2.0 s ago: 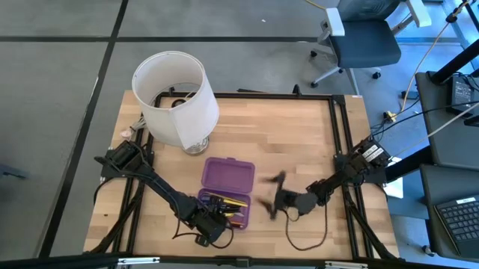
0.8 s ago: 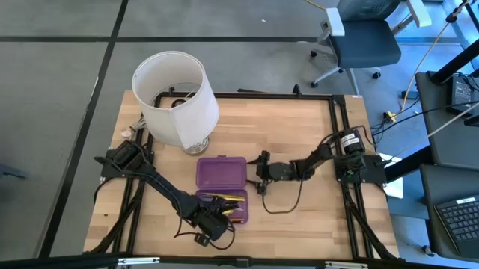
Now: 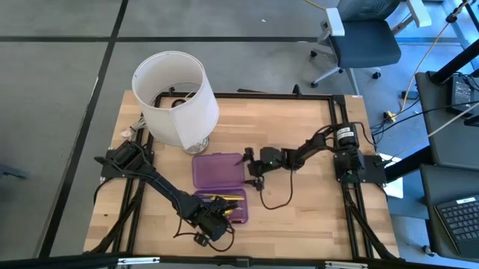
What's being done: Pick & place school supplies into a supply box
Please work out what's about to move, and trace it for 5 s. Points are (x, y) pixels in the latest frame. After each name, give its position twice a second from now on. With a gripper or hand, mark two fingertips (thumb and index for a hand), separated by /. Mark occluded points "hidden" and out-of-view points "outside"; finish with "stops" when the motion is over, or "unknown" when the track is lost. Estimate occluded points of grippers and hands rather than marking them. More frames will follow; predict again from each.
purple plastic supply box: (220, 188) (222, 192) (222, 194) (222, 197) (222, 197) (222, 196) (221, 203) (219, 208) stops
robot's left gripper: (221, 221)/(217, 228) (221, 221)/(217, 229) (220, 221)/(217, 228) (220, 220)/(217, 227) (221, 219)/(218, 227) (221, 218)/(217, 226) (213, 216)/(212, 227) (206, 217)/(205, 228) (198, 200)/(201, 209) (193, 199)/(197, 206) (191, 200)/(195, 207)
robot's right gripper: (237, 183)/(233, 167) (236, 185)/(230, 170) (234, 186)/(229, 175) (234, 185)/(228, 175) (234, 185)/(228, 175) (233, 185)/(228, 175) (230, 185)/(228, 174) (227, 211)/(224, 200) (225, 229)/(223, 209) (222, 217)/(224, 198) (221, 215)/(224, 197)

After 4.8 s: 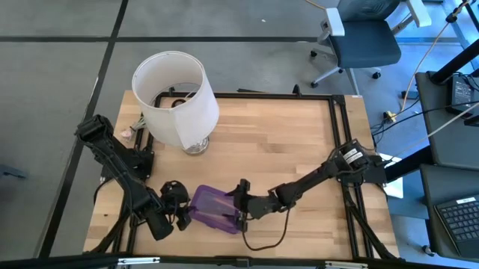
purple plastic supply box: (216, 209) (218, 212) (219, 214) (222, 216) (226, 217) (229, 218) stops
robot's left gripper: (191, 201)/(195, 207) (190, 202)/(194, 208) (194, 210)/(198, 216) (201, 223)/(204, 229) (201, 229)/(205, 233) (207, 233)/(206, 242) (212, 239)/(204, 247) (213, 236)/(205, 245) (225, 211)/(222, 221) (209, 190)/(209, 192) (192, 179)/(191, 180)
robot's right gripper: (221, 215)/(224, 196) (222, 215)/(224, 196) (226, 220)/(223, 201) (232, 227)/(225, 210) (236, 225)/(228, 208) (244, 227)/(236, 207) (261, 218)/(259, 197) (260, 213)/(260, 192) (261, 208)/(260, 201) (269, 197)/(269, 197) (284, 181)/(284, 181)

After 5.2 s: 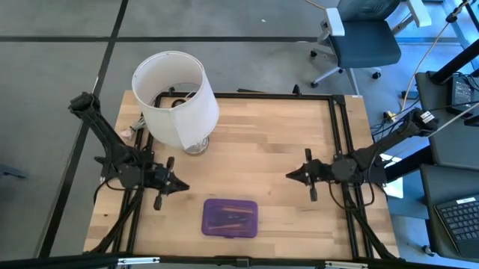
human hand: outside outside outside outside outside (63, 31)/(65, 37) (113, 40)/(113, 45) (207, 52)/(204, 57) (295, 62)/(291, 67) (345, 65)/(341, 69) (385, 66)/(382, 69)
robot's left gripper: (190, 186)/(190, 187) (192, 180)/(192, 180) (195, 162)/(195, 162) stops
robot's right gripper: (286, 177)/(286, 177) (284, 172)/(284, 172) (286, 168)/(286, 168) (292, 159)/(292, 159) (299, 156)/(299, 156) stops

